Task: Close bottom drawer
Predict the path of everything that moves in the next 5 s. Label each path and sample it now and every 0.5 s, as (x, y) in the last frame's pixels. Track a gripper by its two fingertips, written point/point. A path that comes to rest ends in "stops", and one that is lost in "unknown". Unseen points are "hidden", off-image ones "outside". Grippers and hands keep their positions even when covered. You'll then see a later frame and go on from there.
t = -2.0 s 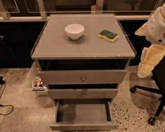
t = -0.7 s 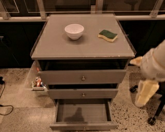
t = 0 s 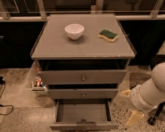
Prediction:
robot gripper with yellow fingers: (120, 94)/(128, 125) (119, 110)/(122, 121) (118, 118)/(119, 122) (115, 122)/(116, 125) (112, 126)/(112, 128) (109, 128)/(110, 130) (108, 129)/(109, 131) (103, 127)/(104, 129) (99, 126)/(100, 128) (99, 127)/(99, 129) (98, 129)/(98, 131)

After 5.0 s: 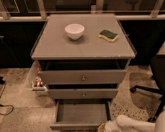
gray bottom drawer: (84, 114) (84, 114) (84, 114) (84, 114) (84, 113) (84, 111) (84, 107) (83, 106) (83, 102) (83, 99) (83, 98)
robot gripper with yellow fingers: (98, 129)/(98, 131) (97, 129)/(97, 131) (97, 129)/(97, 131) (97, 129)/(97, 131) (97, 126)/(98, 131) (98, 122)/(99, 131) (99, 119)/(100, 131) (97, 118)/(97, 126) (96, 115)/(97, 116) stops

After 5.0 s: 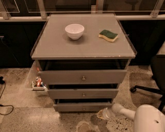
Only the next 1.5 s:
robot gripper with yellow fingers: (97, 115)/(98, 117) (97, 113)/(97, 119) (98, 108)/(98, 124) (99, 106)/(100, 126)

